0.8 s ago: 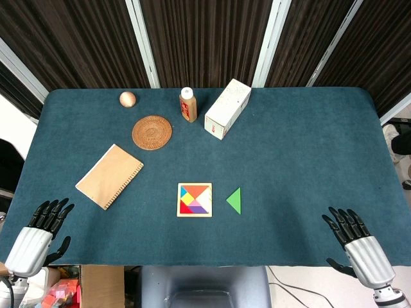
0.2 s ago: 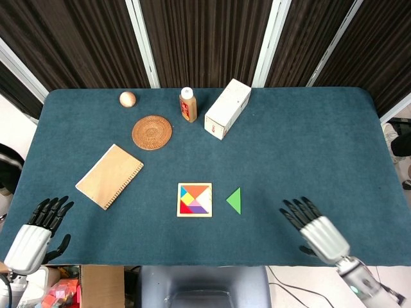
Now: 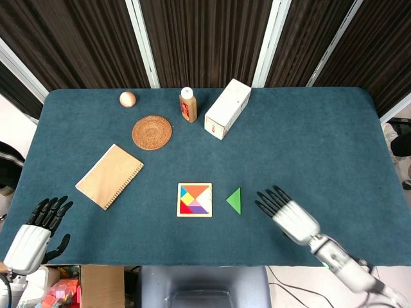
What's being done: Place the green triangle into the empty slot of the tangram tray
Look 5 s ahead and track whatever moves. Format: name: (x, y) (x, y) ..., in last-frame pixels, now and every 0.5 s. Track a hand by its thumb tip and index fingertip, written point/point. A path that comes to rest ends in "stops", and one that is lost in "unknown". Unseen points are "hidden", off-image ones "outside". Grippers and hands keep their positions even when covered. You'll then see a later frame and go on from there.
left robot hand: (68, 235)/(72, 203) (66, 234)/(69, 202) (65, 233)/(68, 201) (66, 233)/(68, 201) (64, 233)/(67, 201) (62, 233)/(64, 201) (59, 233)/(60, 200) (56, 232)/(57, 198) stops
right robot hand: (283, 230)/(256, 202) (236, 204)/(223, 178) (233, 202)/(220, 180) (232, 201)/(219, 179) (231, 200)/(218, 179) (218, 197)/(204, 175) (207, 195)/(193, 173) (201, 193)/(188, 171) (200, 193)/(187, 170) (199, 195)/(187, 173) (198, 196)/(186, 175)

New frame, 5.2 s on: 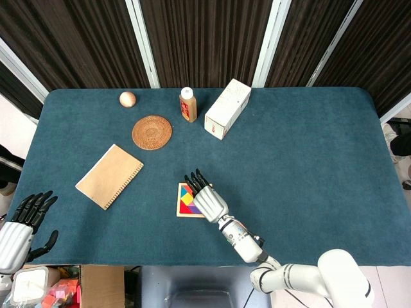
right robot hand: (198, 196)/(186, 176) (198, 196)/(186, 176) (198, 196)/(186, 176) (199, 196)/(186, 176) (200, 206)/(186, 186) (206, 213)/(192, 194) (208, 213)/(195, 194) (211, 205)/(197, 184) (207, 201)/(196, 180) (209, 204)/(197, 184) (226, 208)/(213, 185)

